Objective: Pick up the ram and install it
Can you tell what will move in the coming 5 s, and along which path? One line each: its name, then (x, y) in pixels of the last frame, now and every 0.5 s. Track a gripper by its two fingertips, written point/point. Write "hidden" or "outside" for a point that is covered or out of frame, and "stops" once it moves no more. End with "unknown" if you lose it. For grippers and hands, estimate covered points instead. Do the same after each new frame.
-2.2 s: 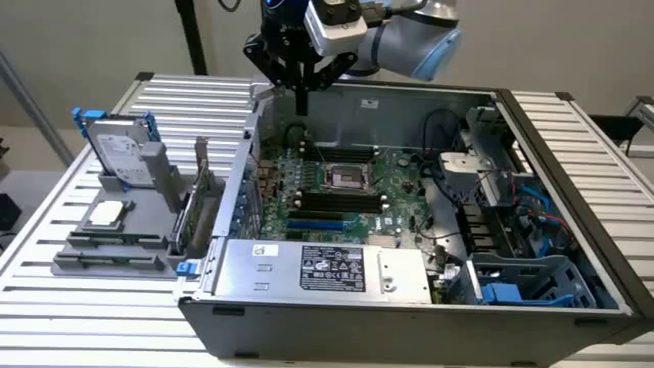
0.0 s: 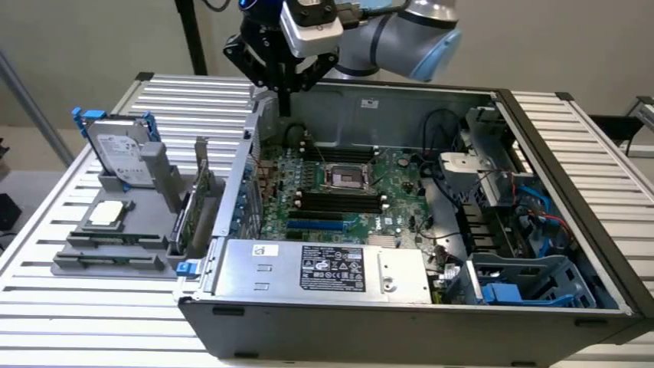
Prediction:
gripper: (288, 112)/(288, 112) (270, 113)/(270, 113) (253, 114)/(252, 114) (235, 116)/(234, 115) (217, 117)/(217, 117) (199, 118)/(199, 118) (181, 118)/(181, 118) (163, 119)/(163, 119) (145, 119)/(145, 119) (127, 120)/(126, 120) (109, 120)/(108, 120)

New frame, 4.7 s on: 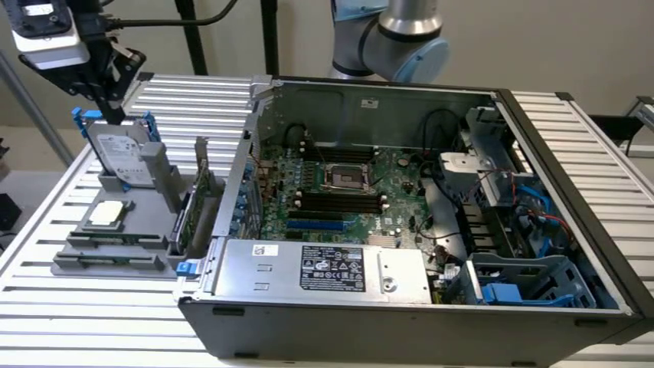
gripper: (120, 120)/(119, 120) (101, 120)/(101, 120) (92, 122)/(92, 122) (86, 131)/(85, 131) (77, 144)/(76, 144) (72, 153)/(72, 153) stops

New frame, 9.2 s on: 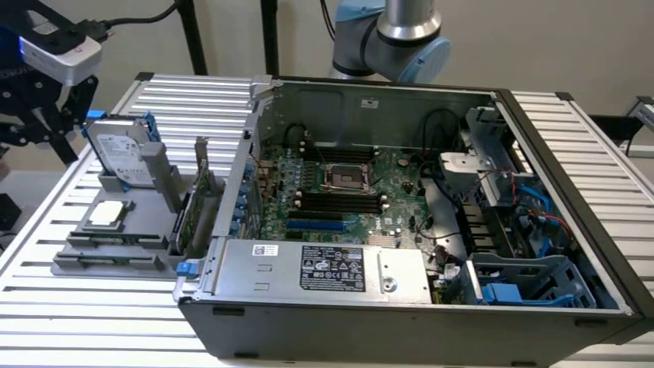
gripper: (70, 157)/(69, 157) (70, 158)/(70, 159) (71, 159)/(70, 159) (71, 160)/(70, 160) (71, 161)/(70, 161) (71, 162)/(70, 162) (71, 162)/(70, 163) (71, 163)/(71, 164) (71, 165)/(71, 165) (70, 167)/(70, 167) (68, 171)/(68, 171)

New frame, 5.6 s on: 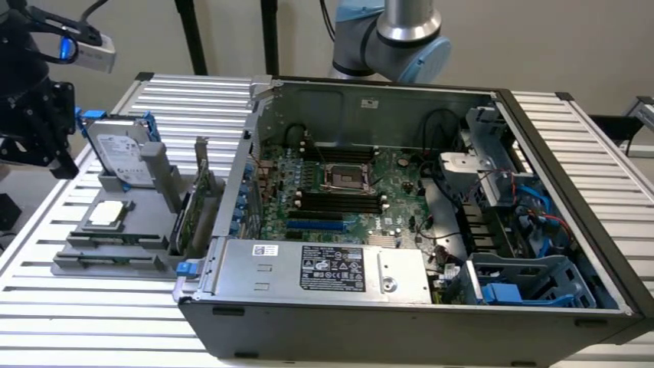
gripper: (68, 174)/(68, 174) (73, 173)/(67, 182) (79, 175)/(67, 191) (82, 181)/(71, 196) (85, 186)/(74, 202) (88, 191)/(77, 207) (90, 197)/(80, 213) (92, 203)/(82, 219) (94, 210)/(84, 226) (94, 218)/(84, 235) (95, 226)/(86, 242)

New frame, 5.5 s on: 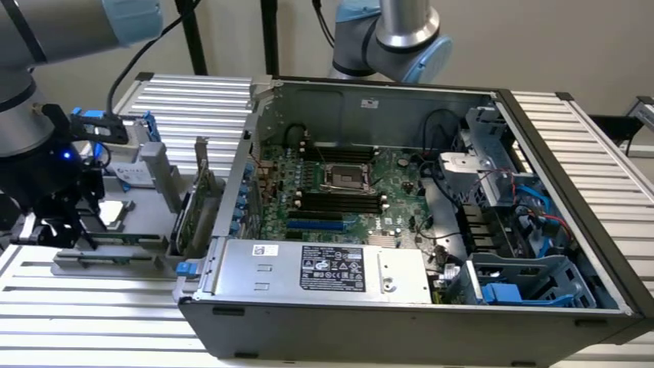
gripper: (97, 231)/(88, 248) (99, 237)/(90, 254) (103, 242)/(94, 259) (107, 245)/(99, 262) (110, 249)/(102, 266) (113, 251)/(105, 268) stops

